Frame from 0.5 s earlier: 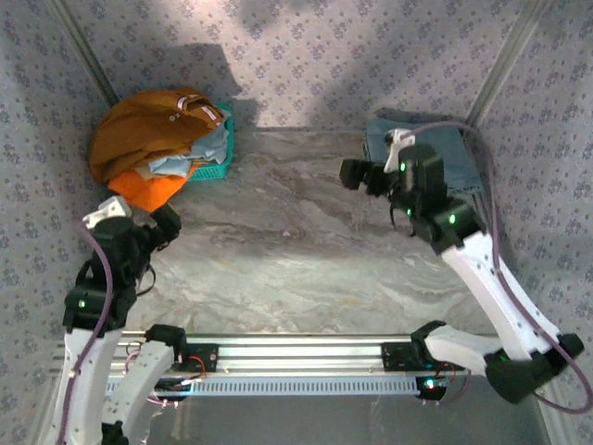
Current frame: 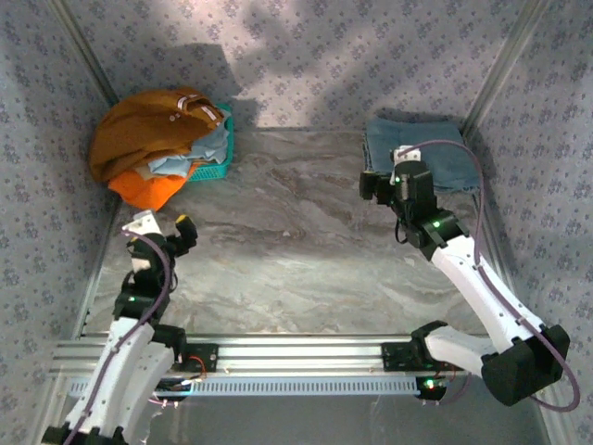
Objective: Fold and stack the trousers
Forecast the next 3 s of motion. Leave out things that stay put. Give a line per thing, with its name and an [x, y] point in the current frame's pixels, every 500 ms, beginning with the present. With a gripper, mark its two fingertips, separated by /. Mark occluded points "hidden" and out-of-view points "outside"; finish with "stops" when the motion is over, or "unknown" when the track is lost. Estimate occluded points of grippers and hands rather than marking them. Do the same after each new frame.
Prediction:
robot's left gripper: [148, 233]/[181, 219] [148, 223]/[184, 214] [161, 228]/[193, 222] [170, 214]/[200, 211] stops
robot's right gripper: [369, 174]/[407, 175] [365, 192]/[401, 185] [369, 191]/[405, 185] [372, 193]/[408, 188] [396, 228]/[428, 229] [394, 211]/[425, 212] [393, 210]/[424, 211]

